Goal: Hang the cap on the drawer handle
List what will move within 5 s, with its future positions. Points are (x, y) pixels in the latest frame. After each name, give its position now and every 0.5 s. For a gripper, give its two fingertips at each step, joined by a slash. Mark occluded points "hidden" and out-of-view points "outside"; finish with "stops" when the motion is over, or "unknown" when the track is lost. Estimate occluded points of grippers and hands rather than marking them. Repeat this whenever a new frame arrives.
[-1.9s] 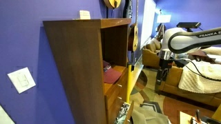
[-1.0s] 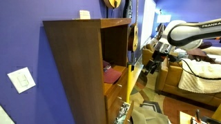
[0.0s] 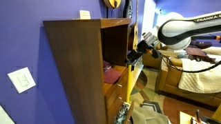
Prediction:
maroon baseball cap: (106, 72) (106, 72) (106, 72) (106, 72) (106, 72) (106, 72) (104, 72) (102, 72) (104, 71) (109, 73) (117, 75)
gripper: (131, 62)/(125, 63) (129, 62)/(124, 64) (126, 63)/(120, 65) (121, 63)/(114, 66) (115, 63)/(108, 66) (110, 64)/(103, 66) (106, 66)/(101, 68) (104, 66)/(103, 67) (106, 63)/(106, 63) (110, 64)/(110, 64) (119, 66)/(119, 66)

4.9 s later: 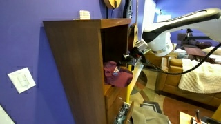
maroon baseball cap: (116, 74) (121, 78) (124, 85) (127, 85) (126, 89) (127, 93) (127, 94) (126, 94) (125, 94) stops
gripper: (118, 65)/(117, 65) (124, 69)/(124, 69) (130, 76)/(130, 76) (131, 77)/(131, 77) (129, 84)/(129, 84) (130, 87)/(130, 87) (131, 88)/(131, 88) (130, 88)/(130, 88) (129, 88)/(129, 88) (132, 89)/(128, 89) (137, 87)/(129, 87)

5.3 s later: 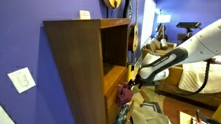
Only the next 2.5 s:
maroon baseball cap: (124, 95) (124, 99) stops
gripper: (138, 88)/(130, 89) (140, 89)/(131, 90) (141, 89)/(132, 90) (144, 85)/(135, 86) (144, 79)/(136, 79) (147, 72)/(138, 73)

